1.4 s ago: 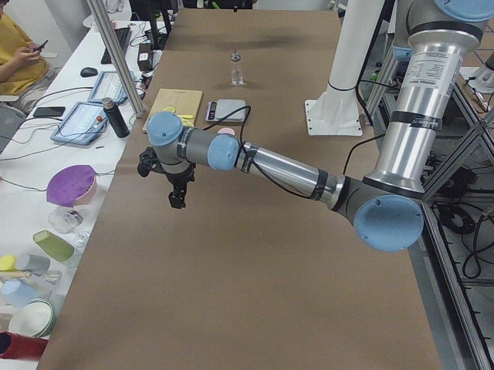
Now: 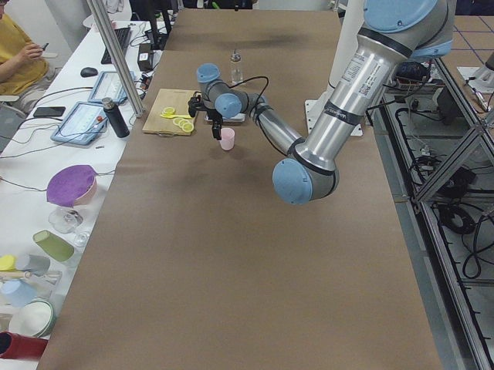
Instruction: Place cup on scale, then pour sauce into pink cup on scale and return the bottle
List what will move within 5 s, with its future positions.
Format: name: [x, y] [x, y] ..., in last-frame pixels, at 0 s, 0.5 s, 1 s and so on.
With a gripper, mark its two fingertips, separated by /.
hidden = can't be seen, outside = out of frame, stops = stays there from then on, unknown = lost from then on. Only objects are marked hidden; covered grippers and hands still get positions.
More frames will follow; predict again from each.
pink plastic cup: [226, 139] [226, 139] [226, 137] [227, 136] [226, 128] [222, 108] [223, 101] [227, 98] stops
robot's left gripper: [221, 140]/[222, 126] [225, 143]/[227, 132] [225, 146]/[226, 138] [226, 143]/[226, 142] [226, 135]/[226, 134] [223, 112]/[223, 111] [223, 102]/[223, 102] [229, 100]/[229, 100] [231, 102]/[231, 102] [231, 104]/[231, 103] [231, 106]/[230, 95]

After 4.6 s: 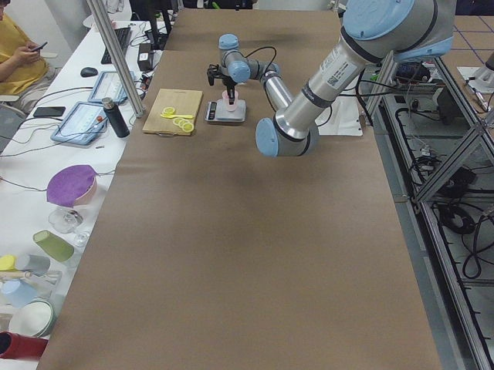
robot's left gripper: [231, 104]/[231, 103] [231, 106]/[230, 93] [225, 105]/[224, 91] [211, 112]/[213, 96] [201, 119]/[204, 103] [191, 135]/[196, 118] [186, 150]/[194, 132] stops
robot's right gripper: [237, 9]/[235, 2] [236, 9]/[233, 3] [236, 12]/[232, 6] [238, 16]/[232, 11] [235, 23]/[230, 19] [236, 28]/[228, 24] [235, 36]/[225, 31] [239, 49]/[229, 45] [241, 59]/[230, 55] [241, 64]/[232, 59] [243, 67]/[235, 62]

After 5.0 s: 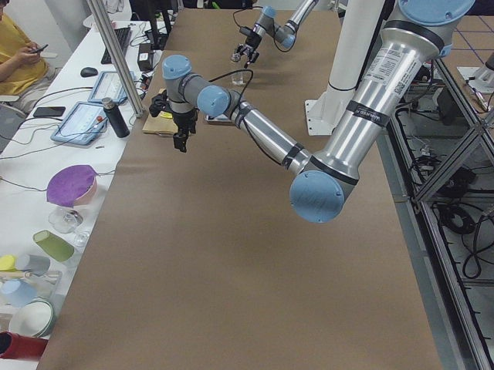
clear glass sauce bottle: [236, 69] [236, 69] [236, 69] [236, 69] [236, 69] [236, 69] [236, 69] [235, 69] [233, 68] [230, 64] [228, 59]
robot's left gripper: [183, 152]/[192, 135] [183, 151]/[192, 134] [183, 151]/[192, 134] [183, 151]/[192, 134] [183, 151]/[192, 134] [183, 151]/[192, 134] [183, 151]/[192, 134] [183, 151]/[192, 134] [183, 151]/[192, 134] [175, 157]/[186, 139] [170, 182]/[183, 163]
robot's right gripper: [244, 68]/[235, 62] [245, 71]/[236, 65] [245, 71]/[236, 65] [245, 75]/[236, 69] [243, 75]/[234, 69] [240, 75]/[231, 69] [239, 75]/[230, 69] [235, 75]/[229, 70] [232, 75]/[226, 70] [225, 76]/[220, 70] [224, 70]/[218, 62]

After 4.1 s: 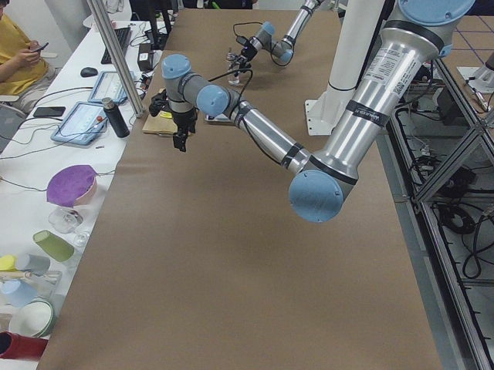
clear glass sauce bottle: [232, 68] [230, 63] [228, 59] [226, 54] [227, 56] [229, 57] [228, 61] [225, 66] [223, 69] stops
robot's left gripper: [183, 151]/[192, 134] [174, 159]/[186, 141] [170, 185]/[184, 166] [172, 222]/[189, 201] [178, 249]/[195, 226] [181, 254]/[197, 231] [181, 254]/[197, 231] stops
robot's right gripper: [231, 75]/[225, 70] [225, 76]/[219, 70] [224, 69]/[218, 61] [225, 61]/[219, 51] [228, 62]/[221, 52] [229, 61]/[222, 51] [226, 62]/[219, 52] [224, 66]/[217, 57] stops

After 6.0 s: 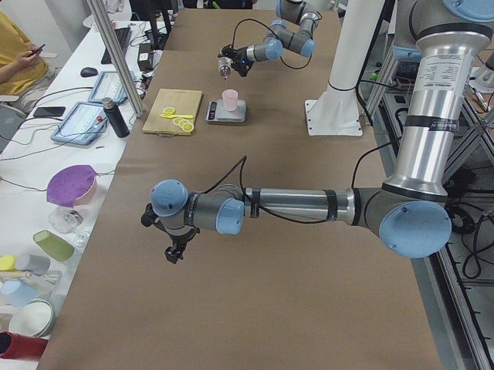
clear glass sauce bottle: [225, 66] [225, 64] [226, 57] [226, 51] [226, 54] [225, 58] [226, 61] [228, 64] [230, 67] stops
robot's left gripper: [180, 257]/[196, 233] [178, 255]/[194, 231] [175, 250]/[191, 227] [172, 246]/[189, 223] [164, 237]/[181, 215] [161, 235]/[178, 213] stops
robot's right gripper: [224, 64]/[217, 55] [225, 62]/[218, 52] [227, 55]/[220, 44] [227, 57]/[221, 47] [225, 59]/[220, 50] [223, 65]/[219, 58] [224, 69]/[221, 64] [226, 71]/[223, 65] [230, 74]/[226, 68] stops

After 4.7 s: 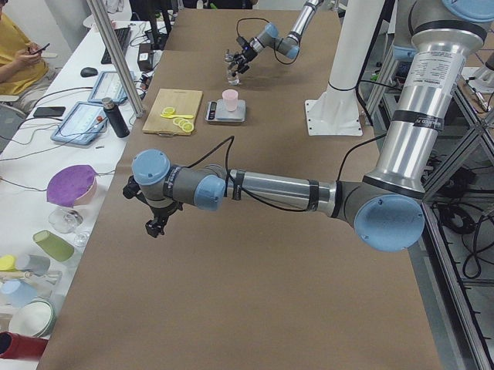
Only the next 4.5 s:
robot's left gripper: [162, 233]/[179, 211] [161, 232]/[179, 210] [161, 231]/[178, 209] [160, 229]/[178, 207] [161, 228]/[178, 206] [162, 229]/[179, 207] [161, 230]/[179, 207] [162, 236]/[178, 211] [170, 250]/[182, 223] [180, 262]/[190, 234]
robot's right gripper: [230, 74]/[226, 68] [233, 74]/[227, 65] [235, 71]/[229, 63] [239, 69]/[233, 60] [247, 62]/[240, 54] [238, 48]/[234, 41] [225, 29]/[223, 23] [225, 19]/[224, 13] [233, 12]/[232, 5] [237, 11]/[236, 3]

